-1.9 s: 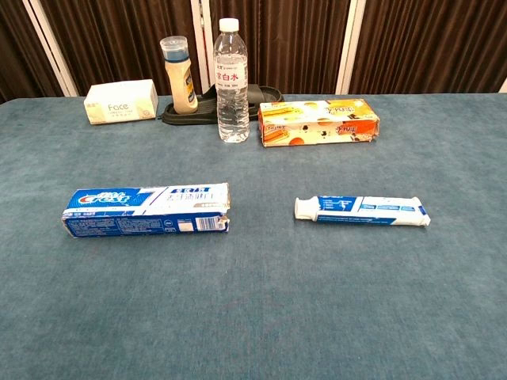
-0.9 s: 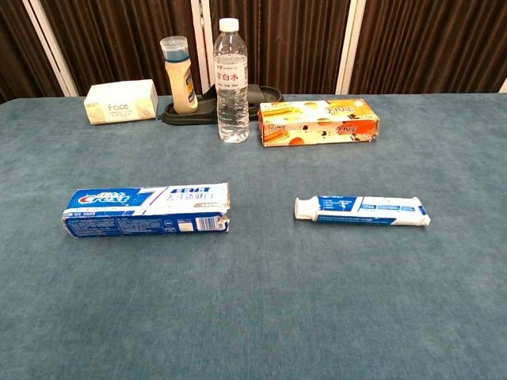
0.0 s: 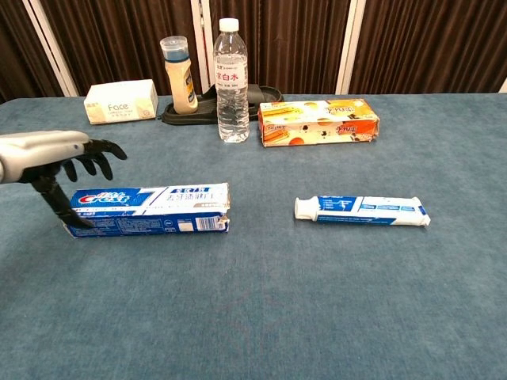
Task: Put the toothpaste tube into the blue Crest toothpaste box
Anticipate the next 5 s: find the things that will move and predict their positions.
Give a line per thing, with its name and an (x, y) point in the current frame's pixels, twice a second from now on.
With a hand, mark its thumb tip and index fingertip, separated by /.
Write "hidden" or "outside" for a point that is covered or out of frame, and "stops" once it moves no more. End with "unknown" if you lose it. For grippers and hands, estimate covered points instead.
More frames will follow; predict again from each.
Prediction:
blue Crest toothpaste box: (147, 211) (147, 211) (142, 214) (87, 163) (33, 100) (9, 75) (9, 79) (8, 81) (12, 81) (41, 82) (91, 91)
white and blue toothpaste tube: (362, 211) (362, 211) (362, 211) (362, 211) (362, 211) (362, 211) (362, 211) (362, 211) (364, 201) (402, 132) (420, 40)
left robot hand: (91, 226)/(125, 158) (126, 234)/(151, 180) (133, 229)/(145, 186) (78, 182)/(92, 131) outside outside outside outside outside (29, 109)/(32, 49) (74, 121)/(78, 66)
right robot hand: outside outside outside outside (475, 198)/(438, 131) (438, 206)/(407, 146) (403, 221)/(378, 173) (399, 226)/(379, 193) (398, 214)/(389, 188) (441, 128)/(429, 98) outside

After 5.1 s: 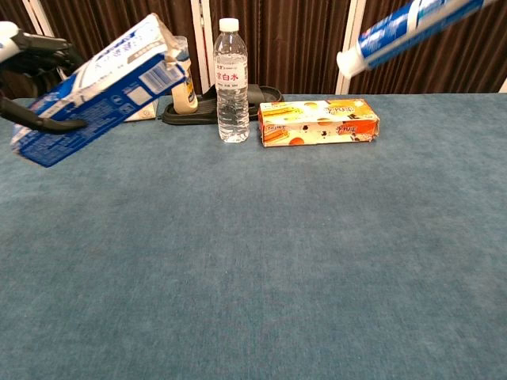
blue Crest toothpaste box: (101, 93) (168, 85) (200, 63) (236, 66) (253, 50) (271, 49) (304, 46) (340, 35) (356, 14) (362, 5) (339, 0)
left robot hand: (86, 123)/(90, 70) (148, 122)/(154, 65) (185, 95)/(179, 36) (218, 98)/(215, 38) (240, 93)/(231, 26) (257, 91)/(248, 21) (288, 85)/(282, 14) (328, 72)/(321, 3) (351, 38)/(338, 0) (362, 20)/(348, 0) (338, 6)/(322, 0)

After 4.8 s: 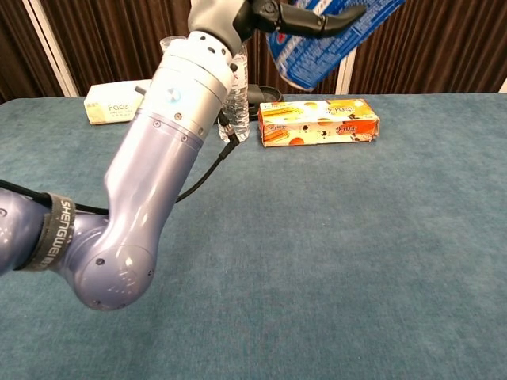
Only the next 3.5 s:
blue Crest toothpaste box: (361, 1) (305, 0) hidden hidden hidden (145, 26) (172, 153) (177, 208)
left robot hand: (365, 9)/(349, 0) (298, 0)/(281, 0) outside outside outside (128, 29)/(107, 0) (159, 160)/(156, 118) (155, 224)/(155, 139)

